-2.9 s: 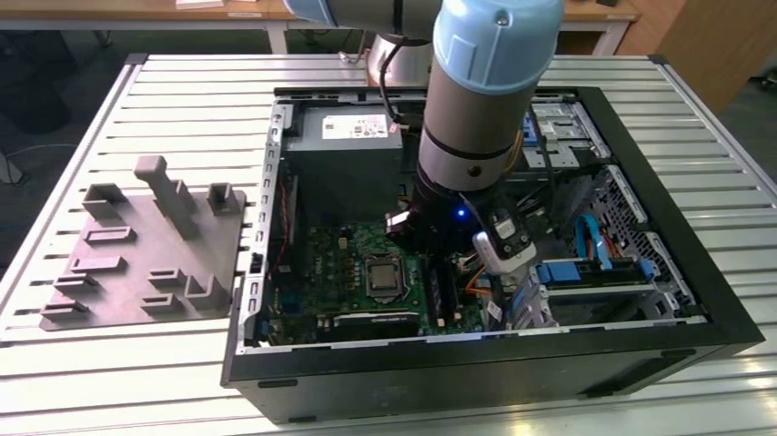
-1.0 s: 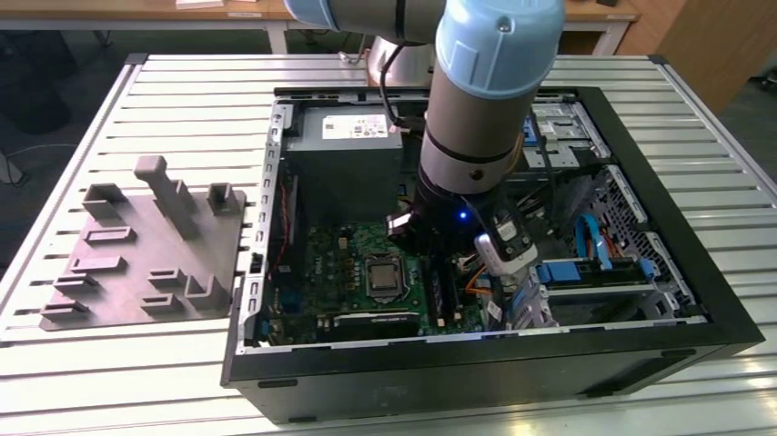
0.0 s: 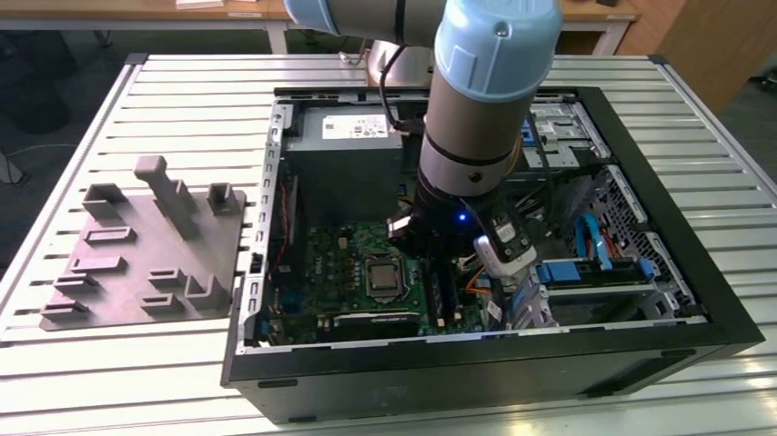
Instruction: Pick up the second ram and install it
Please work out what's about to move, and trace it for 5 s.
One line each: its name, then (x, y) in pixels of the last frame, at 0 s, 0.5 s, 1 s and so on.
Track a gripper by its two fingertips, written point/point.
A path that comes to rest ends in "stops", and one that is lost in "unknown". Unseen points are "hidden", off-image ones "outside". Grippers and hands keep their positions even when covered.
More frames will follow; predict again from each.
gripper: (436, 270)/(433, 271) (436, 270)/(433, 271) (439, 270)/(431, 271) (442, 270)/(428, 271) (443, 266)/(429, 266) (444, 259)/(430, 260) (447, 251)/(432, 251) (444, 241)/(440, 241) (444, 230)/(444, 230) stops

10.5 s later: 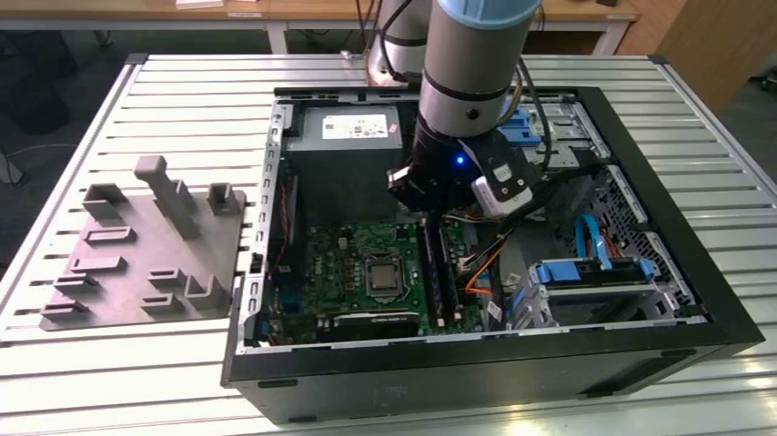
gripper: (433, 228)/(433, 228) (431, 231)/(430, 231) (430, 232)/(430, 232) (430, 234)/(430, 234) (430, 233)/(430, 233) (431, 230)/(431, 230) (433, 239)/(432, 239) (434, 249)/(434, 249) (435, 262)/(435, 262) (436, 273)/(436, 273) (436, 277)/(436, 277)

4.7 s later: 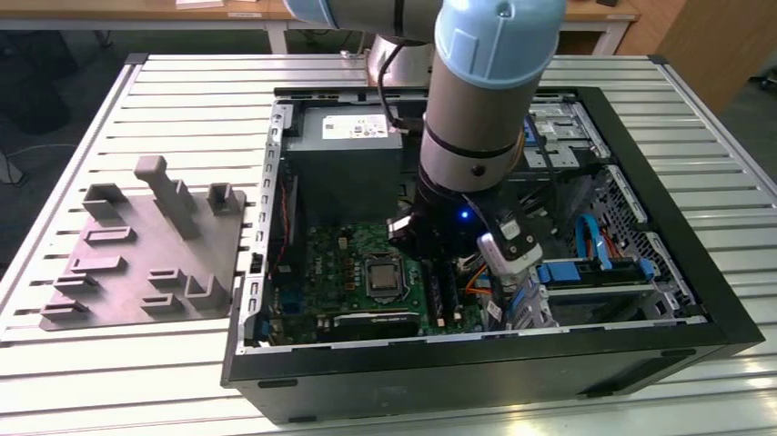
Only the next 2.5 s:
gripper: (436, 275)/(436, 275) (436, 278)/(436, 278) (436, 280)/(436, 280) (437, 277)/(437, 277) (439, 271)/(438, 271) (437, 258)/(436, 258)

